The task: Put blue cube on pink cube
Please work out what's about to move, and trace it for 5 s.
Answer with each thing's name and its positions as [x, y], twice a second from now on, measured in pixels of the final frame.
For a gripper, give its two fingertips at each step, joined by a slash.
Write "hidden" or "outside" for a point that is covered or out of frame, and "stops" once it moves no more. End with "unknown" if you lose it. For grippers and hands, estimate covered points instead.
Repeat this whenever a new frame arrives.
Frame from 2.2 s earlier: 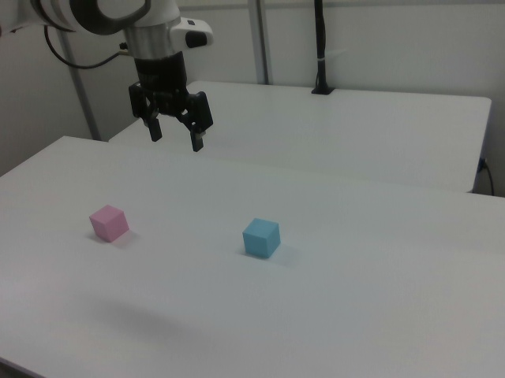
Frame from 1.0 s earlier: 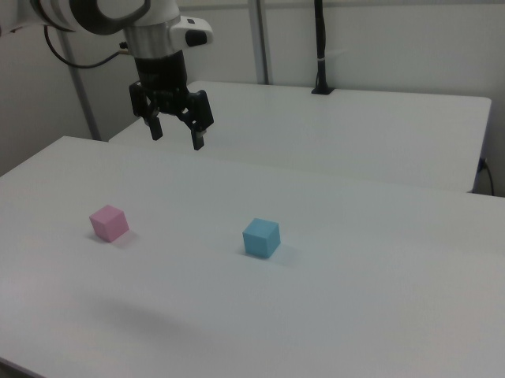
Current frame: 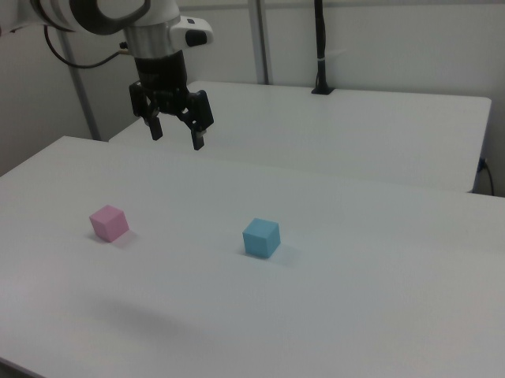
gripper: [199, 148]/[161, 139] [199, 148]/[160, 139] [199, 148]/[160, 139] [199, 148]/[160, 139] [200, 148]/[161, 139] [201, 150]/[162, 141] [195, 148]/[157, 140] [195, 148]/[156, 140] [216, 149]/[180, 142] [247, 181]/[215, 172] [263, 197]/[232, 190]

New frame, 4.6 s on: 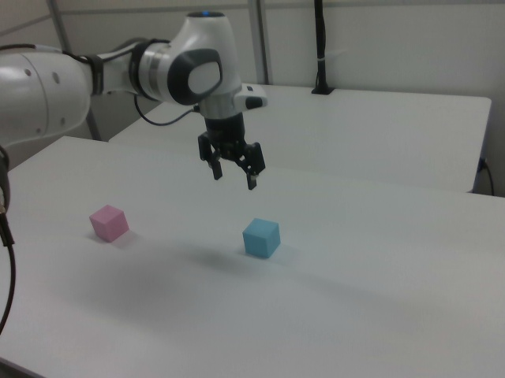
blue cube: [261, 238] [261, 238] [261, 238] [260, 234] [254, 221] [249, 207] [231, 195] [180, 184] [128, 173] [92, 168] [95, 182]
gripper: [252, 188]/[220, 179] [268, 199]/[237, 194] [272, 218]/[241, 212] [276, 231]/[245, 225] [276, 238]/[250, 234] [272, 230]/[252, 227] [240, 184]/[220, 181] [178, 166]/[158, 161] [128, 163]/[110, 157] [93, 170]/[78, 164] [104, 186]/[91, 179]

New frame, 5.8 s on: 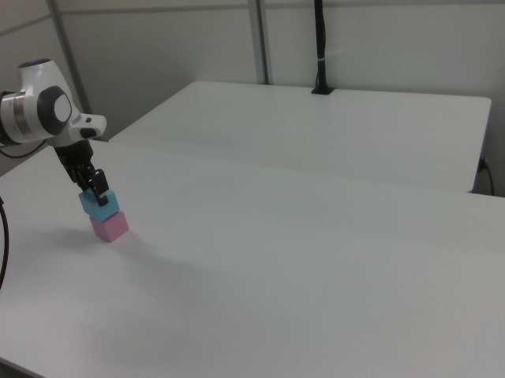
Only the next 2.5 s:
gripper: [104, 204]/[92, 198] [109, 203]/[91, 193] [121, 182]/[104, 173] [139, 150]/[118, 143] [173, 145]/[141, 138] [181, 146]/[147, 140]

